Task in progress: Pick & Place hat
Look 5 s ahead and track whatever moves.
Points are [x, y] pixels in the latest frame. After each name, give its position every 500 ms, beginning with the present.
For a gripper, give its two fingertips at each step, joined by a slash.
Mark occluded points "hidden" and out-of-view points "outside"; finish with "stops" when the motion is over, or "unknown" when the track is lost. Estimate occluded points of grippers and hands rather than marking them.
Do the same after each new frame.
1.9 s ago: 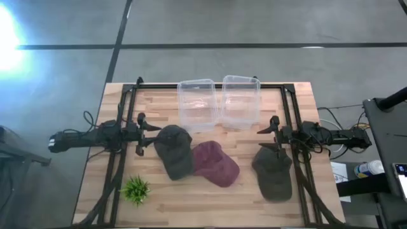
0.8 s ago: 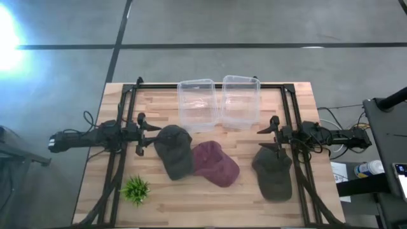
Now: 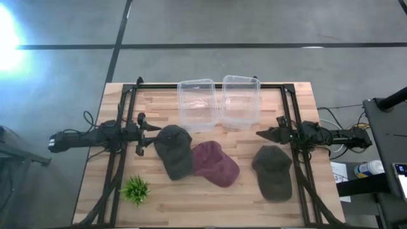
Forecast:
black baseball cap: [273, 173] [273, 173] [273, 173] [273, 173] [273, 173] [273, 173] [274, 168] [274, 161] [262, 161] [245, 153] [241, 122]
robot's right gripper: [258, 134]/[256, 133] [259, 143]/[255, 144] [255, 171]/[258, 165] [274, 192]/[278, 183] [280, 208]/[283, 198] [278, 203]/[279, 194] [278, 196]/[280, 187] [277, 178]/[279, 174] [269, 180]/[269, 180] [264, 152]/[264, 152] [270, 90]/[270, 90]

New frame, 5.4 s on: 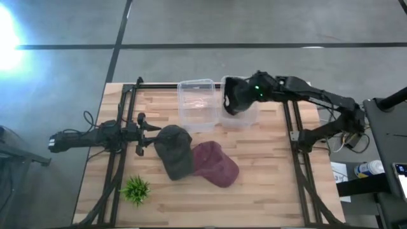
dark grey baseball cap: [174, 151] [174, 151] [174, 151] [174, 151] [174, 151] [174, 151] [172, 144] [170, 139] [171, 141] [172, 143] [175, 143]
maroon baseball cap: [214, 163] [214, 163] [214, 163] [214, 163] [213, 163] [213, 162] [212, 154] [210, 148] stops
robot's left gripper: [161, 130]/[161, 138] [161, 130]/[161, 138] [161, 130]/[161, 138] [161, 130]/[161, 137] [161, 133]/[160, 136] [162, 135]/[161, 137] [163, 138]/[163, 140] [165, 142]/[166, 144] [165, 145]/[167, 147] [166, 145]/[169, 146] [170, 147]/[172, 149]
robot's right gripper: [250, 94]/[250, 94] [237, 104]/[240, 102] [227, 108]/[236, 102] [224, 151]/[231, 146] [187, 184]/[194, 182] [179, 180]/[185, 181] [179, 161]/[184, 163] [183, 156]/[184, 156] [180, 162]/[180, 162] [180, 159]/[184, 159] [178, 154]/[182, 154]

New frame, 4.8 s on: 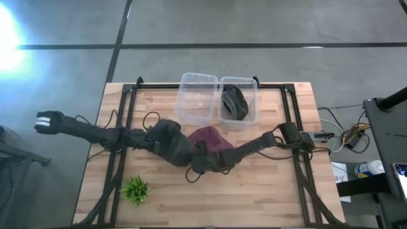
black baseball cap: [235, 102] [235, 102] [235, 102] [235, 102] [235, 102] [234, 107] [234, 111] stops
dark grey baseball cap: [173, 143] [177, 144] [202, 145] [233, 92] [244, 92] [240, 98] [238, 104] stops
robot's left gripper: [169, 147]/[171, 148] [173, 149]/[174, 151] [169, 154]/[165, 157] [171, 150]/[166, 153] [172, 150]/[168, 154] [176, 144]/[173, 147] [177, 141]/[175, 145] [177, 140]/[176, 143] [178, 133]/[176, 136] [187, 146]/[188, 150] [194, 147]/[197, 151]
robot's right gripper: [177, 153]/[182, 153] [182, 157]/[182, 157] [211, 159]/[211, 159] [238, 111]/[238, 111] [250, 108]/[250, 108] [243, 114]/[243, 114] [246, 116]/[248, 115] [244, 116]/[250, 113] [249, 154]/[256, 151] [235, 161]/[241, 161] [228, 164]/[233, 165]

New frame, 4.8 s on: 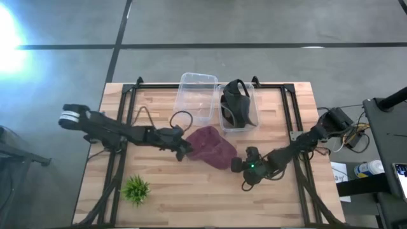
maroon baseball cap: [210, 148] [212, 148] [216, 149] [213, 158] [207, 135] [201, 111] [199, 101] stops
robot's left gripper: [192, 145]/[194, 149] [197, 153]/[200, 157] [205, 156]/[208, 161] [196, 154]/[198, 159] [176, 133]/[175, 139] [176, 136]/[176, 141] [176, 134]/[175, 140] [176, 136]/[176, 142] [174, 131]/[174, 137] [169, 136]/[165, 142] [168, 139]/[166, 145]
robot's right gripper: [232, 165]/[238, 166] [226, 158]/[231, 158] [223, 158]/[225, 157] [223, 167]/[223, 167] [224, 115]/[224, 115] [206, 102]/[206, 102] [196, 105]/[199, 103] [211, 108]/[216, 103] [246, 127]/[248, 122] [254, 138]/[252, 131] [253, 144]/[252, 137]

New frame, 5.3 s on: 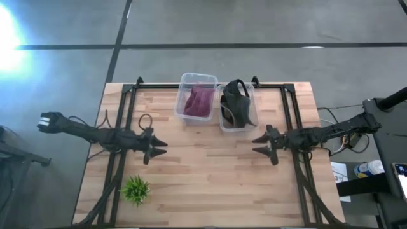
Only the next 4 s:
robot's left gripper: [168, 145]/[167, 151] [163, 144]/[160, 150] [161, 133]/[160, 141] stops
robot's right gripper: [252, 149]/[251, 142] [252, 150]/[252, 143] [252, 150]/[252, 143] [252, 150]/[252, 143] [252, 151]/[252, 144] [259, 143]/[257, 135] stops

